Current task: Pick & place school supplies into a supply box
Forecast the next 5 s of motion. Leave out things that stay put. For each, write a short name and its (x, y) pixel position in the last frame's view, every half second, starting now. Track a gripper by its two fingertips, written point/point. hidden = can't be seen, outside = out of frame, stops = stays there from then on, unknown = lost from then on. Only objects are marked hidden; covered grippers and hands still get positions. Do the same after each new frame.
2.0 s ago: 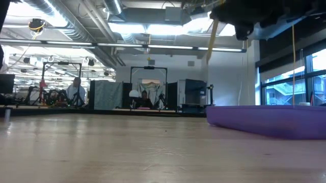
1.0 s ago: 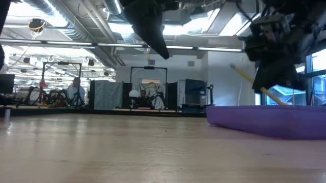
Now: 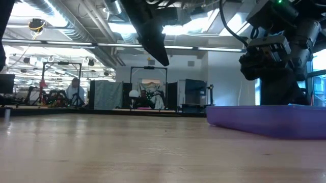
robot's left gripper: (165, 65)/(166, 65) (175, 72)/(176, 71) (177, 81)/(178, 81) (175, 88)/(177, 90) (174, 86)/(177, 88) (174, 90)/(174, 90) (170, 107)/(170, 108) (168, 105)/(168, 107) (165, 106)/(165, 110) (162, 109)/(161, 112) (156, 114)/(154, 115)
robot's right gripper: (261, 112)/(265, 116) (256, 64)/(256, 70) (256, 59)/(254, 64) (240, 67)/(240, 68) (247, 74)/(247, 76) (244, 73)/(244, 75) (240, 75)/(240, 76) stops

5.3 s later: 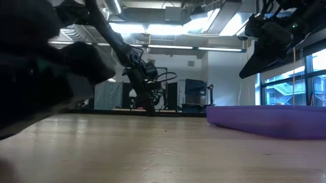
black pen: (163, 115) (163, 115) (163, 115) (164, 115) (170, 105) (188, 82) (214, 54) (229, 36) (239, 21) (246, 9) (250, 2)
robot's left gripper: (154, 118)/(153, 119) (152, 119)/(152, 120) (151, 120)/(151, 121) (153, 120)/(153, 120) (157, 109)/(157, 109) (178, 82)/(177, 82) (198, 63)/(198, 63) (215, 45)/(215, 45) (227, 30)/(227, 30) (234, 22)/(233, 22) (238, 15)/(238, 14)
robot's right gripper: (240, 76)/(240, 77) (240, 76)/(240, 77) (240, 76)/(240, 77) (240, 76)/(240, 77) (241, 76)/(241, 78) (237, 66)/(237, 66) (261, 49)/(258, 50) (273, 48)/(264, 54) (262, 26)/(250, 32) outside/(247, 8) outside

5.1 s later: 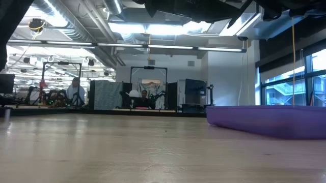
robot's left gripper: (239, 13)/(239, 13) (239, 13)/(239, 13) (237, 17)/(237, 16) (235, 24)/(235, 24) (220, 48)/(220, 48) (200, 67)/(200, 67) (190, 79)/(189, 79) (192, 78)/(192, 77) (193, 77)/(193, 76) stops
robot's right gripper: outside outside outside outside outside (274, 50)/(274, 50) outside outside outside outside outside

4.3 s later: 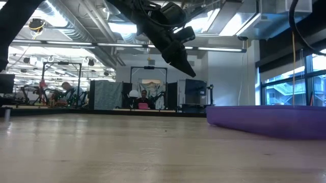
black pen: hidden hidden hidden hidden (299, 82) (259, 95) (248, 102) (247, 107) hidden hidden hidden
robot's left gripper: (194, 76)/(194, 76) (195, 75)/(195, 75) (189, 77)/(189, 79) (182, 82)/(183, 83) (175, 88)/(175, 87) (180, 97)/(180, 95) (180, 98)/(181, 97) (192, 91)/(192, 90) (196, 88)/(197, 86) (225, 83)/(225, 81) (222, 100)/(225, 100)
robot's right gripper: outside outside outside outside (273, 72)/(274, 73) (246, 89)/(247, 90) (231, 97)/(233, 98) (234, 101)/(237, 103) (247, 83)/(254, 92) (280, 73)/(288, 77) (290, 78)/(297, 78)

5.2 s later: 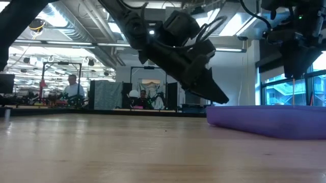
purple plastic supply box: (272, 121) (262, 97) (264, 100) (266, 106) (266, 105) (265, 104) (265, 104) (264, 102) (263, 98) (257, 90) (257, 73)
robot's left gripper: (223, 103)/(226, 103) (198, 119)/(199, 121) (198, 113)/(199, 116) (198, 113)/(200, 115) (198, 113)/(199, 116) (198, 113)/(199, 116) (198, 113)/(199, 116) (197, 114)/(198, 117) stops
robot's right gripper: (288, 78)/(296, 78) (288, 78)/(297, 79) (289, 81)/(298, 81) (304, 86)/(315, 87) (258, 72)/(267, 77) (273, 85)/(285, 86) (267, 96)/(279, 99) (276, 112)/(289, 115) (291, 116)/(306, 118) (277, 86)/(289, 92) (269, 73)/(280, 82)

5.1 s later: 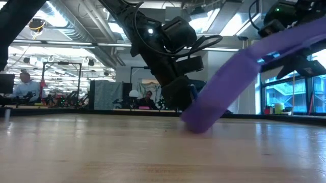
purple plastic supply box: (257, 70) (257, 73) (239, 82) (216, 88) (185, 88) (182, 89) (178, 93) (200, 100) (222, 107) (240, 113) (238, 115)
robot's left gripper: (194, 116)/(195, 118) (192, 116)/(194, 119) (194, 112)/(196, 115) (194, 113)/(195, 115) (182, 96)/(183, 99) (151, 93)/(151, 98) (143, 115)/(144, 118) (153, 121)/(158, 120) (165, 117)/(171, 115) (165, 117)/(171, 114) (161, 118)/(166, 116)
robot's right gripper: (267, 69)/(277, 78) (268, 57)/(277, 68) (259, 54)/(266, 66) (237, 64)/(244, 75) (228, 67)/(235, 79) (218, 63)/(224, 75) (208, 68)/(213, 80) (210, 71)/(215, 83) (216, 77)/(220, 88) (212, 78)/(209, 84) (223, 93)/(217, 94)

